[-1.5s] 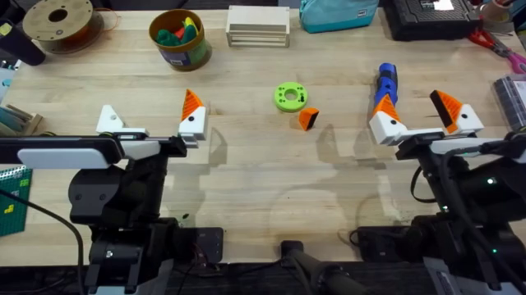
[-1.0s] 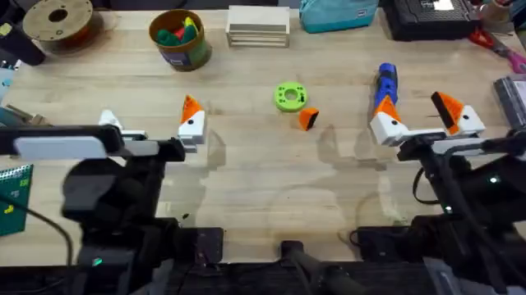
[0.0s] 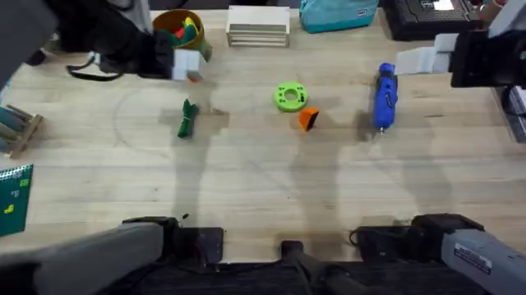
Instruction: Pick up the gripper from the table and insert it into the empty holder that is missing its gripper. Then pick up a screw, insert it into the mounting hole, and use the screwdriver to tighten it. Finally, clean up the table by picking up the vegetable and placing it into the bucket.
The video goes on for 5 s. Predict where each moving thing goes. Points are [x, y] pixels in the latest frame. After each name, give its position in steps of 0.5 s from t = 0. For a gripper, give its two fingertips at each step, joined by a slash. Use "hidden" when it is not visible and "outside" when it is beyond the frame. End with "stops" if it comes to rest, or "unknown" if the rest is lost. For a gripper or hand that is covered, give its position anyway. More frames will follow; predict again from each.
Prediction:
left gripper: [171, 59]/[197, 80] [174, 74]/[197, 101] [178, 88]/[197, 122] [181, 70]/[209, 95] [131, 0]/[186, 0] [134, 74]/[199, 62] [156, 102]/[227, 107] [177, 103]/[247, 125] [188, 104]/[256, 134] [199, 106]/[264, 142] [201, 107]/[265, 144]
right gripper: [398, 75]/[408, 57] [397, 76]/[407, 58] [396, 76]/[406, 58] [396, 76]/[406, 58] [396, 76]/[406, 58] [396, 76]/[406, 58] [396, 76]/[406, 58] [395, 75]/[405, 57] [394, 73]/[404, 56] [393, 72]/[403, 54] [369, 87]/[378, 71]

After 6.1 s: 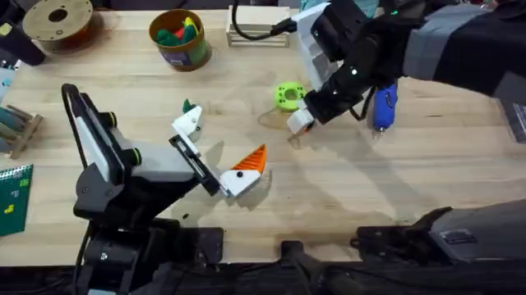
orange gripper fingertip with black pad: [308, 119] [295, 103] [283, 87] [268, 97] [253, 107] [238, 115] [224, 119] [221, 118] [219, 120] stops
right gripper: [302, 129]/[311, 117] [291, 105]/[298, 102] [279, 81]/[284, 87] [270, 92]/[274, 98] [261, 104]/[264, 109] [248, 111]/[251, 116] [234, 113]/[238, 118] [230, 112]/[234, 117] [228, 113]/[231, 118] [226, 113]/[229, 118] [223, 112]/[226, 117]

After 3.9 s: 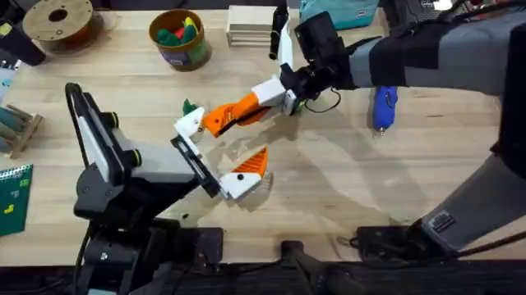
orange gripper fingertip with black pad: [219, 120] [218, 120] [216, 120] [213, 119] [211, 120] [207, 122] stops
right gripper: [228, 113]/[232, 118] [226, 113]/[229, 118] [224, 112]/[227, 117] [220, 112]/[223, 117] [216, 113]/[219, 119] [210, 113]/[214, 120] [205, 112]/[210, 120] stops

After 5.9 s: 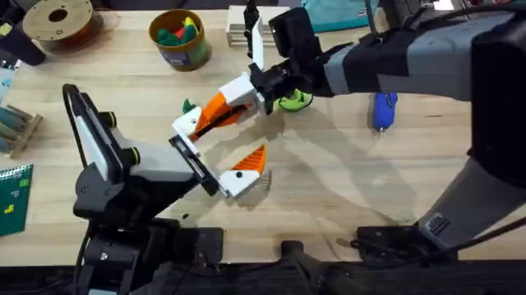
left gripper: [201, 107]/[265, 144] [234, 113]/[266, 147] stops
right gripper: [202, 114]/[211, 122] [202, 116]/[224, 116] [228, 88]/[235, 105] [250, 82]/[265, 92] [267, 87]/[280, 89] [280, 104]/[290, 99] [284, 107]/[300, 98] [287, 110]/[307, 97] [288, 109]/[307, 96] [296, 102]/[304, 97] [299, 101]/[303, 98]

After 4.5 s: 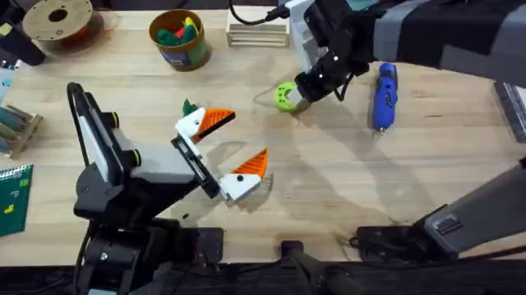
right gripper: [296, 102]/[304, 97] [299, 101]/[303, 98] [298, 88]/[302, 85] [274, 75]/[278, 72] [249, 72]/[253, 69] [226, 85]/[230, 82] [212, 98]/[217, 96] [199, 112]/[203, 109] [193, 119]/[197, 116] stops

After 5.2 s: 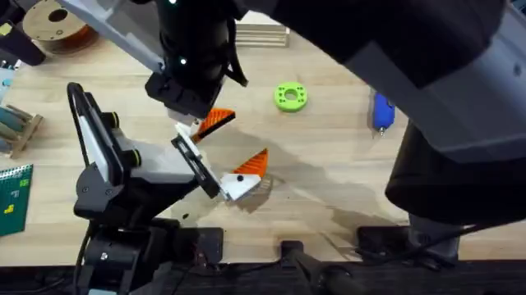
orange gripper fingertip with black pad: [211, 123] [211, 123] [211, 123] [211, 123] [211, 123] [211, 123] [211, 123] [211, 123] [214, 126] [220, 132] [227, 138]
small black screw: hidden hidden hidden hidden hidden hidden hidden [196, 122] [199, 125] [204, 132] [210, 139]
left gripper: [235, 114]/[267, 148] [235, 114]/[267, 148] [235, 114]/[267, 148] [235, 115]/[267, 148] [236, 115]/[267, 148] [236, 115]/[267, 148] [236, 115]/[267, 148] [236, 114]/[267, 148] [238, 116]/[264, 145] [244, 123]/[258, 138] [249, 129]/[251, 131]
right gripper: [192, 122]/[196, 120] [193, 123]/[197, 120] [193, 123]/[198, 120] [194, 124]/[198, 120] [194, 125]/[198, 121] [191, 129]/[200, 118] [188, 122]/[206, 98] [212, 61]/[234, 35] [245, 27]/[268, 4] outside outside

